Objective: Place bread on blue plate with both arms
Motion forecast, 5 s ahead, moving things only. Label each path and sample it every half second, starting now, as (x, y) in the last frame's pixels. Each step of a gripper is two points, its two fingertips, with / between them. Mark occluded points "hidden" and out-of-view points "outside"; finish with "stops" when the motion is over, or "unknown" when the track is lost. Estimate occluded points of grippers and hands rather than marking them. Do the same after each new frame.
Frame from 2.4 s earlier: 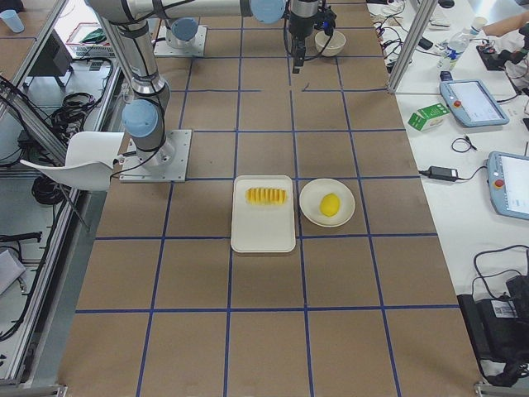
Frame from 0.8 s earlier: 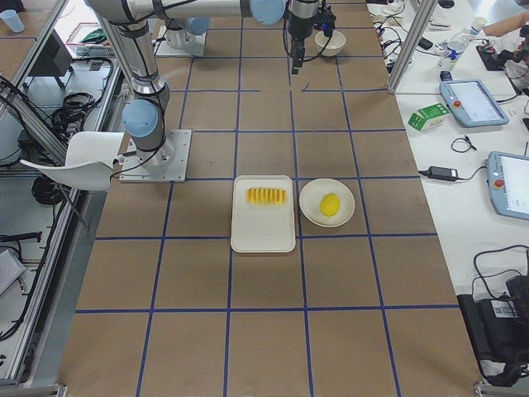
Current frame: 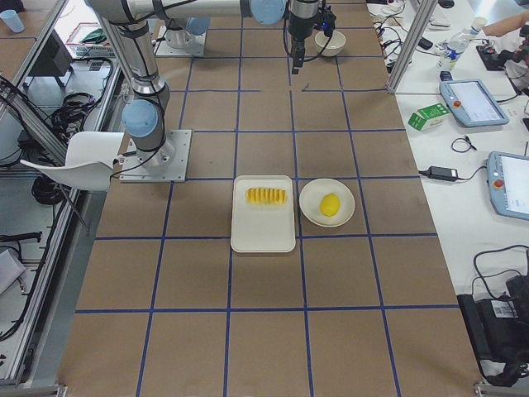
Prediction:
yellow ridged bread: (266, 196) (266, 196) (266, 196) (266, 196) (266, 196) (266, 196) (266, 196) (266, 196) (270, 190) (278, 178) (287, 156)
blue plate: hidden hidden hidden hidden hidden hidden hidden (306, 50) (303, 58) (298, 74) (294, 85)
robot's left gripper: outside outside outside outside outside outside outside (297, 25)/(297, 25) (300, 48)/(300, 48) (295, 66)/(295, 66) (294, 66)/(294, 67)
robot's right gripper: (294, 56)/(295, 73) (294, 57)/(296, 74) (296, 63)/(297, 81) (293, 78)/(294, 96) (288, 111)/(289, 131) (270, 158)/(271, 179) (264, 174)/(264, 195) (268, 184)/(270, 204) (271, 193)/(272, 203) (279, 188)/(279, 191) (291, 156)/(292, 159)

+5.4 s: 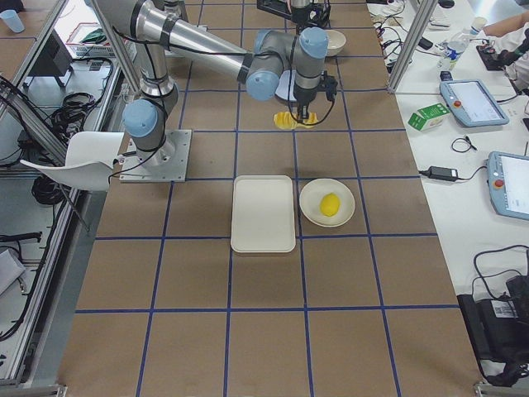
yellow ridged bread: (295, 120) (295, 94) (293, 83) (292, 84) (292, 88) stops
robot's left gripper: (301, 51)/(301, 53) (294, 19)/(295, 24) outside/(288, 4) outside/(284, 3) outside/(285, 2) outside outside stops
robot's right gripper: (300, 121)/(300, 123) (298, 89)/(298, 91) (296, 80)/(296, 82) (298, 82)/(297, 84) (299, 75)/(297, 86) (306, 64)/(305, 80) (307, 56)/(307, 74) (297, 51)/(299, 69) (295, 57)/(297, 73) stops

